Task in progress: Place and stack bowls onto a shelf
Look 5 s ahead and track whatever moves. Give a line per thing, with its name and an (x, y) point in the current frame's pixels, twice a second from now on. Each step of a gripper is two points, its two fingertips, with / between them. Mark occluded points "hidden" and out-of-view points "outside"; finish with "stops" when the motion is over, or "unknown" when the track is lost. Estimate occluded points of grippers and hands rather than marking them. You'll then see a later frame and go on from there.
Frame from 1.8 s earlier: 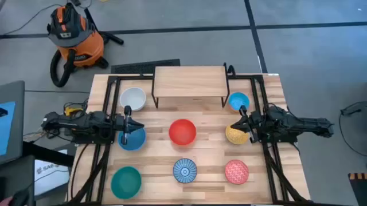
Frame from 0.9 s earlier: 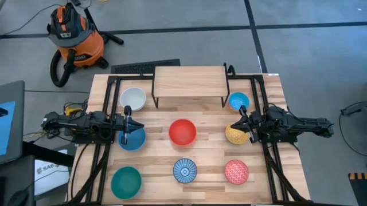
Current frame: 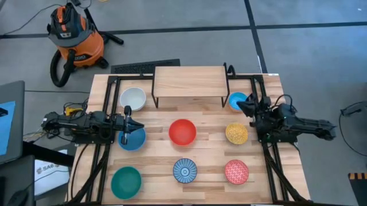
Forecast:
white bowl: (133, 100) (133, 100) (133, 100) (133, 100) (133, 100) (133, 100) (133, 100) (133, 99) (136, 95) (140, 90) (139, 90)
robot's left gripper: (144, 126)/(144, 127) (144, 115)/(144, 116) (141, 108)/(141, 108) (134, 90)/(134, 90) (129, 73)/(132, 74) (129, 75)/(134, 76) (126, 86)/(131, 87) (125, 89)/(130, 90) (127, 88)/(130, 89) (128, 88)/(128, 88) (127, 87)/(127, 87)
robot's right gripper: (237, 102)/(237, 101) (239, 83)/(239, 83) (242, 76)/(243, 76) (229, 70)/(230, 70) (227, 59)/(228, 57) (231, 69)/(236, 67) (230, 82)/(236, 80) (228, 84)/(234, 83) (228, 85)/(233, 83) (227, 88)/(232, 86) (226, 89)/(231, 87)

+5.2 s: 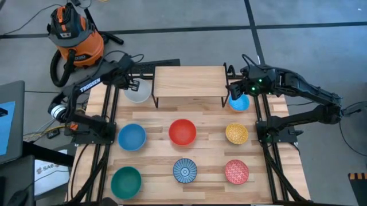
white bowl: (138, 90) (134, 91) (146, 82) (159, 73) (166, 68) (171, 67) (174, 67) (171, 70) (170, 73) stops
robot's left gripper: (125, 87)/(125, 87) (122, 86)/(122, 86) (126, 69)/(126, 69) (143, 63)/(143, 63) (158, 58)/(158, 58) (163, 56)/(163, 56) (163, 57)/(163, 57) (164, 65)/(164, 65) (159, 65)/(159, 65) (158, 64)/(161, 65) (153, 61)/(157, 65)
robot's right gripper: (225, 86)/(230, 84) (219, 86)/(223, 83) (201, 83)/(204, 80) (194, 75)/(196, 68) (195, 58)/(200, 53) (193, 54)/(197, 47) (190, 55)/(195, 50) (193, 62)/(198, 58) (195, 74)/(200, 71) (195, 74)/(200, 71) (202, 84)/(208, 81)

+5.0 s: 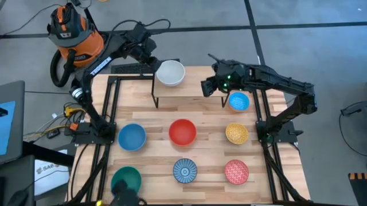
robot's left gripper: (153, 61)/(157, 65) (147, 92)/(151, 95) (145, 121)/(149, 126) (145, 128)/(149, 132) (137, 121)/(141, 125) (136, 118)/(139, 123) (129, 117)/(132, 122) (125, 120)/(129, 124) (124, 123)/(129, 127) (125, 125)/(128, 128) (127, 127)/(127, 128)
robot's right gripper: (202, 84)/(208, 81) (210, 112)/(214, 108) (203, 136)/(205, 129) (200, 144)/(202, 138) (192, 130)/(197, 128) (192, 131)/(197, 129) (185, 129)/(189, 127) (178, 128)/(182, 126) stops

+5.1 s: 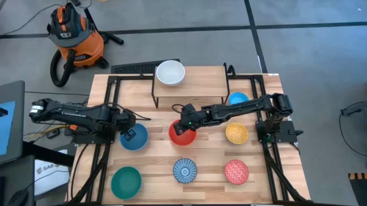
large blue bowl: (134, 137) (147, 128) (161, 124) (168, 124) (176, 120) (183, 74) (173, 62) (170, 68) (171, 71) stops
robot's left gripper: (129, 128)/(129, 128) (142, 118)/(142, 118) (157, 110)/(157, 110) (162, 111)/(162, 111) (158, 106)/(161, 109) (142, 91)/(146, 95) (139, 76)/(143, 80) (145, 78)/(149, 82) (149, 79)/(152, 84) (148, 79)/(151, 84) (138, 78)/(142, 82)
robot's right gripper: (177, 127)/(181, 125) (168, 121)/(171, 117) (168, 116)/(174, 110) (174, 116)/(177, 114) (182, 111)/(183, 111) (187, 65)/(188, 65) (175, 55)/(175, 54) (179, 63)/(179, 63) (178, 64)/(180, 62) (175, 62)/(181, 59) (169, 75)/(173, 71)

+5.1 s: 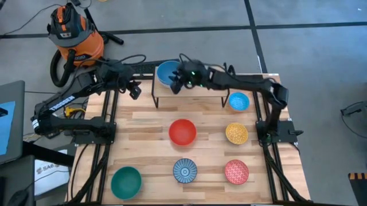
robot's left gripper: (137, 78)/(141, 82) (138, 78)/(141, 82) (137, 78)/(141, 82) (144, 90)/(148, 93) (154, 111)/(157, 115) (149, 127)/(152, 132) (141, 139)/(142, 145) (136, 149)/(135, 156) (132, 155)/(131, 162) (128, 158)/(127, 165) (127, 162)/(126, 168)
robot's right gripper: (169, 76)/(172, 72) (169, 80)/(172, 75) (173, 73)/(176, 69) (191, 89)/(194, 84) (197, 111)/(198, 105) (195, 120)/(198, 114) (183, 140)/(188, 136) (175, 149)/(179, 146) (163, 156)/(166, 154) (150, 155)/(153, 151) (150, 153)/(153, 149)

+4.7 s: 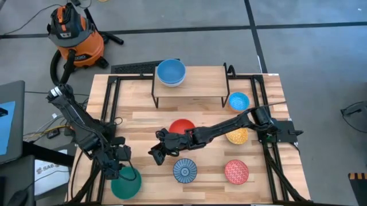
green bowl: (126, 183) (126, 183) (125, 181) (130, 174) (152, 144) (164, 122) (172, 105) (179, 88) (177, 76) (175, 64) (174, 68)
robot's left gripper: (126, 160)/(125, 167) (128, 164)/(127, 170) (128, 168)/(128, 169) (131, 162)/(131, 162) (146, 131)/(146, 131) (163, 101)/(163, 101) (170, 90)/(170, 90) (169, 78)/(169, 78) (169, 74)/(173, 77) (153, 51)/(160, 57) (147, 49)/(153, 55)
robot's right gripper: (150, 154)/(153, 151) (150, 153)/(153, 149) (150, 150)/(153, 146) (153, 146)/(156, 142) (166, 126)/(169, 121) (181, 96)/(183, 86) (185, 89)/(187, 79) (188, 75)/(190, 72) (187, 72)/(187, 72) (183, 55)/(183, 54) (181, 60)/(182, 60)

